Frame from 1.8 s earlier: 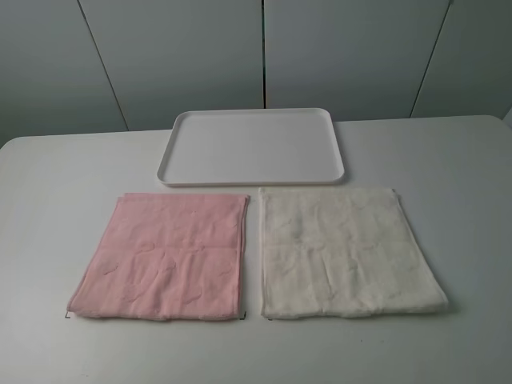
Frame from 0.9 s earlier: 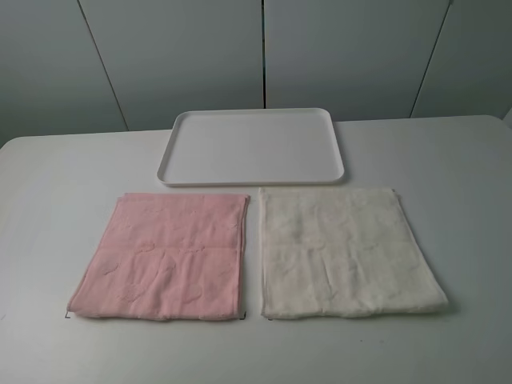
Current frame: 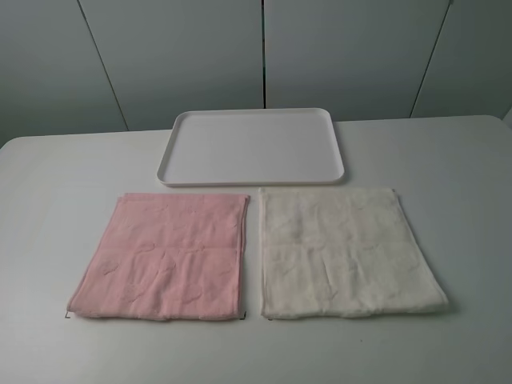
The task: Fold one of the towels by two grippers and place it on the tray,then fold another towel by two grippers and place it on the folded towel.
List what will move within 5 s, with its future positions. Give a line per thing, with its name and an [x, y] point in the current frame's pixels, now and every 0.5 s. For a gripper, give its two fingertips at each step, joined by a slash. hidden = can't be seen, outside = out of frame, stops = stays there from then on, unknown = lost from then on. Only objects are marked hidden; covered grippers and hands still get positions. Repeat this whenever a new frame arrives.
left gripper: outside outside outside outside [38, 243]/[35, 189] [57, 274]/[64, 219] [61, 318]/[80, 264] [66, 336]/[88, 285] stops
right gripper: outside outside outside [481, 186]/[510, 152] [409, 224]/[443, 177] [355, 269]/[380, 205] [342, 277]/[363, 210] [339, 276]/[360, 209] [314, 331]/[316, 267] [251, 351]/[252, 290] [239, 364]/[242, 302]

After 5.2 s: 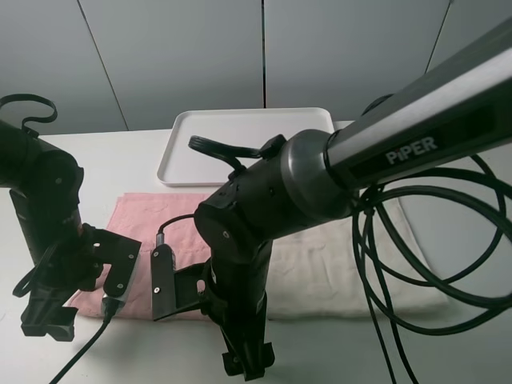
pink towel: [166, 257] [168, 261] [171, 262] [172, 263] [175, 250] [181, 234] [186, 226] [188, 221] stops
left gripper: [67, 338]/[89, 288] [69, 336]/[88, 292] [78, 323]/[83, 310] [88, 308]/[90, 302] [94, 282]/[96, 277] [110, 243]/[111, 238] [124, 215]/[121, 210] [139, 205]/[135, 200] [143, 209]/[117, 201] [129, 219]/[84, 219] [131, 224]/[88, 227]
right gripper: [234, 370]/[238, 308] [223, 336]/[226, 318] [222, 326]/[224, 318] [222, 318]/[223, 312] [215, 287]/[217, 282] [220, 246]/[224, 241] [227, 222]/[231, 218] [239, 213]/[244, 210] [234, 222]/[271, 197] [229, 223]/[288, 190] [223, 221]/[278, 195]

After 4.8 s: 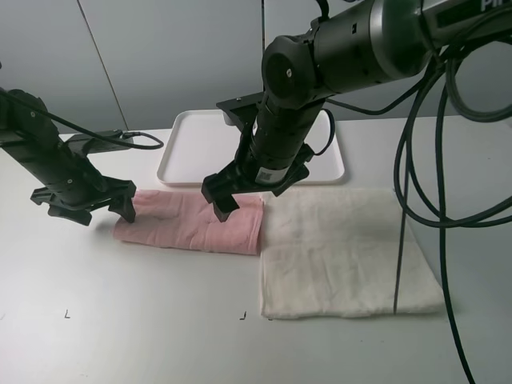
pink towel: [190, 222] [189, 222] [181, 225] [176, 227] [176, 227] [175, 227] [173, 227] [169, 227] [165, 227] [145, 228] [141, 229]
left gripper: [131, 222]/[87, 225] [131, 227]/[88, 231] [121, 234]/[76, 235] [115, 238]/[70, 238] stops
right gripper: [222, 221]/[278, 194] [224, 222]/[279, 196] [216, 231]/[268, 208] [208, 238]/[259, 217] [208, 240]/[255, 220] [210, 243]/[253, 224] [210, 241]/[244, 225] [207, 232]/[226, 223] [204, 224]/[209, 221] [162, 219]/[167, 216] [140, 222]/[145, 219]

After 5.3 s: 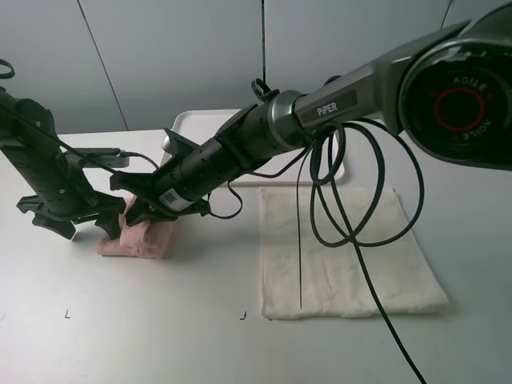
pink towel: [139, 229] [139, 227] [138, 226] [134, 219] [134, 218] [134, 218] [156, 199] [195, 166] [231, 138] [246, 141] [250, 140]
left gripper: [115, 238]/[71, 238] [113, 224]/[67, 223] [106, 189]/[60, 186] [98, 181]/[51, 175] [99, 181]/[51, 175] [99, 181]/[51, 175] [99, 181]/[51, 176] [98, 182]/[50, 177] stops
right gripper: [128, 223]/[133, 221] [134, 220]/[138, 218] [135, 218]/[140, 217] [83, 203]/[130, 215] [111, 207]/[153, 219] [138, 211]/[175, 223] [172, 196]/[191, 203] [211, 161]/[222, 166] [244, 131]/[253, 136] [244, 121]/[277, 138] [270, 100]/[314, 112]

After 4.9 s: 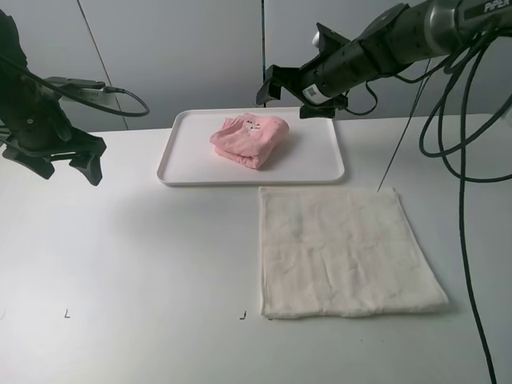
left gripper: [96, 186]/[48, 178] [118, 193]/[78, 185] [183, 224]/[167, 205] [239, 280]/[245, 252] [256, 310]/[259, 271] [273, 340]/[273, 291] [277, 348]/[277, 297] stops
right gripper: [258, 103]/[301, 116] [334, 99]/[383, 104] [403, 151]/[458, 143] [435, 221]/[469, 194] [447, 252]/[454, 205] [460, 283]/[440, 215] [459, 313]/[425, 239] [465, 344]/[420, 268] [452, 336]/[416, 273] [441, 330]/[418, 288] [430, 312]/[422, 295]

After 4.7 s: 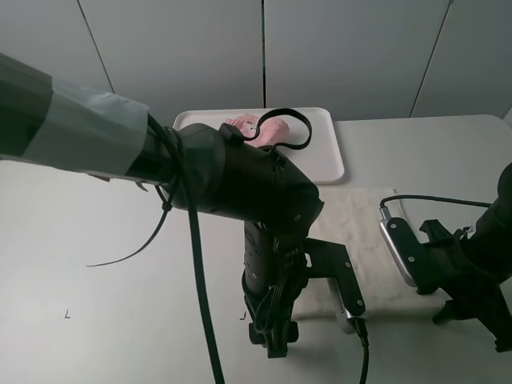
cream towel: [343, 254] [343, 255] [345, 256] [345, 253] [343, 239] [342, 226] [340, 222] [339, 218] [338, 214] stops
left gripper: [278, 350]/[278, 299] [279, 349]/[278, 299] [276, 330]/[275, 306] [275, 306]/[274, 300] [278, 268]/[277, 262] [282, 231]/[280, 225] [282, 217]/[275, 213] [283, 203]/[270, 200] [283, 190]/[265, 188] [278, 198]/[251, 194] [273, 207]/[236, 200]
right gripper: [434, 322]/[418, 291] [427, 306]/[424, 298] [428, 306]/[424, 298] [428, 296]/[425, 288] [428, 263]/[427, 256] [427, 230]/[427, 223] [409, 215]/[413, 207] [392, 200]/[400, 191] [374, 186]/[386, 175] [377, 190]/[404, 183] [379, 195]/[423, 192]

